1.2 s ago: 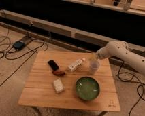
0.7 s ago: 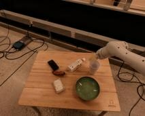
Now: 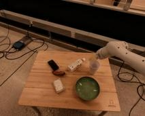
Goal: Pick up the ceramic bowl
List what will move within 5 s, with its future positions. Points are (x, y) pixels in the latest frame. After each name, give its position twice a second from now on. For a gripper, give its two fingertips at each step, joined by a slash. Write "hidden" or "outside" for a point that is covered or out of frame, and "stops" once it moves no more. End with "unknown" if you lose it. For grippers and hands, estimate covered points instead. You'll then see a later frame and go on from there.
robot's right gripper: (89, 61)/(98, 56) (89, 61)/(98, 56) (89, 61)/(98, 56) (89, 61)/(98, 56) (89, 61)/(98, 56) (94, 65)/(104, 60) (93, 75)/(103, 71) (92, 82)/(102, 79) (92, 85)/(102, 83) stops

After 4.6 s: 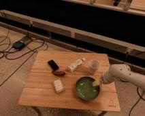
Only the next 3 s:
green ceramic bowl: (88, 89) (88, 89) (88, 89) (88, 88) (87, 88) (87, 85) (88, 81)
robot's right gripper: (93, 86)/(103, 84) (93, 86)/(103, 84) (93, 87)/(102, 85) (95, 86)/(98, 85) (95, 84)/(96, 84) (97, 80)/(98, 80) (98, 76)/(98, 76)

